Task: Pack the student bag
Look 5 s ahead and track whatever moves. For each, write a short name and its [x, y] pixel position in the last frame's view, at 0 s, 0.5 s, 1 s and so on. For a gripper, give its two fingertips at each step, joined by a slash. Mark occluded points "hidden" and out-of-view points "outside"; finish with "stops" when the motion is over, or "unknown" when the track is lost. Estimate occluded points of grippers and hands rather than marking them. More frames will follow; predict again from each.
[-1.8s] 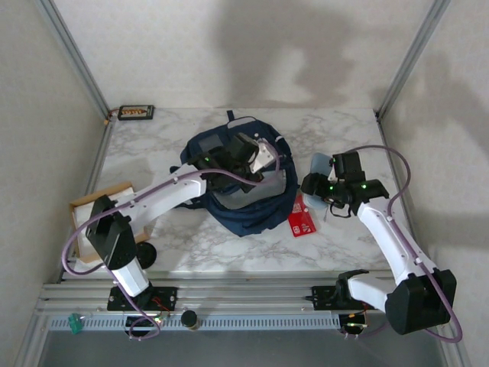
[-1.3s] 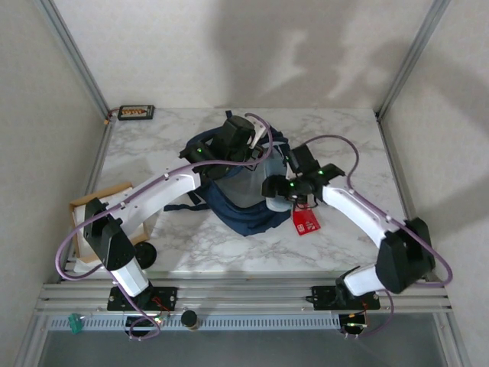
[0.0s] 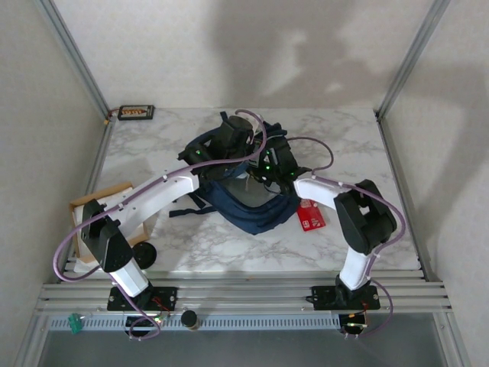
navy blue backpack: [242, 175] [245, 172] [249, 169] [250, 168] [252, 165] [254, 160] stops
flat red packet: [308, 211] [312, 209] [315, 206] stops
robot's left gripper: [259, 143]/[260, 143] [262, 139]/[262, 139] [286, 157]/[286, 157] [227, 156]/[238, 153] [198, 173]/[209, 168] [209, 179]/[219, 173] [211, 181]/[223, 175] [209, 182]/[221, 176] [208, 181]/[220, 175] [209, 182]/[220, 175] [189, 163]/[200, 156]
robot's right gripper: [244, 166]/[247, 169] [248, 160]/[259, 169] [308, 153]/[321, 164] [255, 172]/[274, 177] [241, 199]/[261, 203] [256, 190]/[273, 193] [247, 194]/[259, 197] [250, 189]/[259, 192] [257, 191]/[264, 193] [259, 192]/[259, 192] [271, 191]/[272, 191]

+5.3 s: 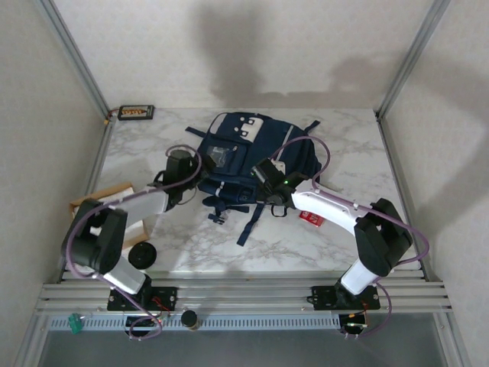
navy blue backpack: [257, 158] [255, 158] [254, 158] [248, 159] [243, 159] [243, 158] [242, 157] [240, 157] [239, 159] stops
robot's left gripper: [203, 170]/[212, 162] [241, 192]/[246, 183] [243, 180]/[244, 178] [222, 167]/[222, 167] [210, 173]/[217, 164] [242, 196]/[246, 187] [243, 188]/[244, 184] [223, 179]/[223, 179] [179, 165]/[182, 159] [237, 193]/[242, 182] [248, 187]/[249, 178]
robot's right gripper: [267, 193]/[268, 193] [264, 195]/[265, 195] [266, 196]/[267, 196] [276, 191]/[277, 191] [264, 194]/[265, 194] [263, 194]/[263, 194] [261, 193]/[262, 193] [274, 183]/[275, 183] [275, 184]/[276, 184] [269, 187]/[270, 187] [267, 188]/[268, 188]

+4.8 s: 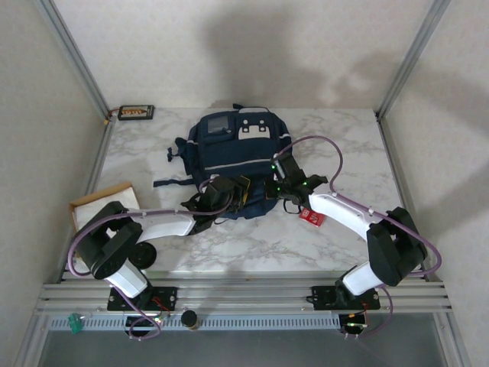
navy blue backpack: [238, 161] [238, 161] [235, 162] [232, 163] [228, 163] [226, 162] [225, 161] [225, 161] [223, 161] [219, 163] [216, 164]
robot's left gripper: [246, 191]/[248, 182] [249, 185]/[250, 182] [238, 178]/[238, 178] [225, 177]/[225, 176] [212, 174]/[212, 173] [203, 173]/[204, 173] [198, 172]/[199, 171] [190, 170]/[198, 163] [205, 177]/[214, 170] [217, 184]/[226, 176] [217, 178]/[224, 170]
robot's right gripper: [268, 188]/[269, 188] [269, 188]/[269, 188] [271, 182]/[271, 182] [268, 176]/[269, 176] [268, 172]/[268, 172] [269, 167]/[270, 167] [268, 162]/[273, 162] [244, 163]/[260, 167] [238, 159]/[245, 162] [238, 160]/[238, 160] [234, 159]/[235, 159]

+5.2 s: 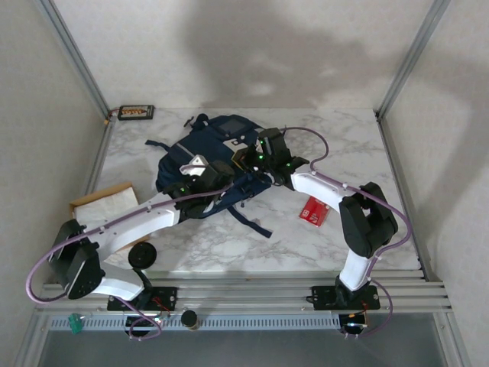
navy blue backpack: [215, 164] [213, 165] [212, 166] [215, 167] [222, 167] [228, 167] [230, 167] [234, 167] [251, 167] stops
robot's left gripper: [218, 181]/[226, 174] [220, 179]/[227, 172] [219, 178]/[222, 176] [218, 179]/[219, 179] [214, 185]/[214, 185] [222, 187]/[222, 187] [222, 190]/[222, 190] [214, 184]/[215, 184] [204, 177]/[204, 177] [215, 179]/[215, 179] [217, 176]/[218, 176]
robot's right gripper: [233, 159]/[233, 159] [229, 161]/[229, 161] [230, 161]/[230, 161] [231, 160]/[231, 160] [245, 161]/[245, 162] [238, 164]/[247, 173] [229, 178]/[233, 184] [241, 178]/[242, 179] [281, 163]/[281, 163] [278, 162]/[290, 169] [261, 173]/[275, 185]

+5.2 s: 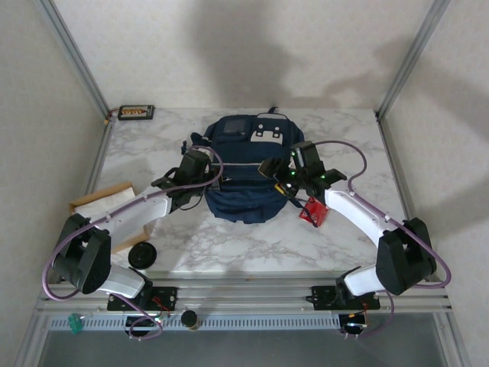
robot's left gripper: [217, 175]/[218, 175] [202, 169]/[204, 169] [206, 172]/[206, 172] [217, 179]/[217, 179] [233, 185]/[233, 185] [239, 189]/[245, 189] [246, 178]/[255, 180] [250, 180]/[260, 182] [256, 181]/[258, 181] [236, 185]/[236, 185] [222, 182]/[222, 182]
robot's right gripper: [262, 171]/[275, 184] [261, 168]/[276, 182] [256, 160]/[270, 173] [255, 155]/[266, 166] [255, 167]/[260, 172] [259, 164]/[260, 165] [258, 163]/[259, 164] [259, 162]/[259, 164] [259, 162]/[260, 163] [261, 162]/[261, 164] [264, 169]/[265, 170]

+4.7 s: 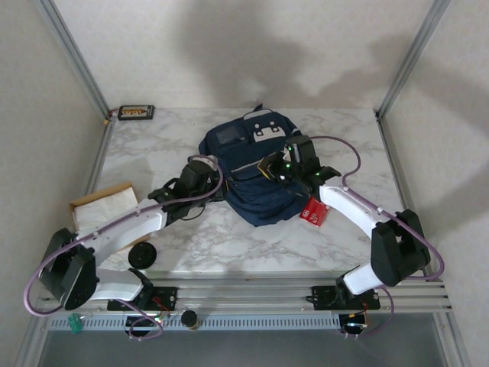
navy blue backpack: [257, 167] [258, 169] [258, 169] [254, 163] [250, 157] [246, 151] [246, 151] [246, 151] [246, 153] [247, 158] [248, 159]
flat red packet: [318, 206] [319, 204] [319, 204] [319, 204] [319, 204] [319, 204] [320, 204] [320, 203] [322, 194] [329, 178] [323, 168]
robot's left gripper: [223, 184]/[224, 184] [218, 178]/[218, 178] [223, 180]/[230, 180] [298, 209]/[306, 211] [304, 213]/[312, 214] [304, 203]/[313, 203] [306, 206]/[311, 206] [306, 206]/[308, 206] [306, 206]/[307, 206] [299, 194]/[307, 195] [257, 167]/[272, 178]
robot's right gripper: [260, 166]/[261, 168] [264, 168]/[265, 169] [280, 166]/[293, 176] [327, 206]/[339, 224] [326, 208]/[336, 221] [322, 210]/[331, 221] [319, 208]/[329, 219] [312, 206]/[321, 216] [315, 207]/[317, 210] [328, 187]/[329, 188] [319, 176]/[320, 176]

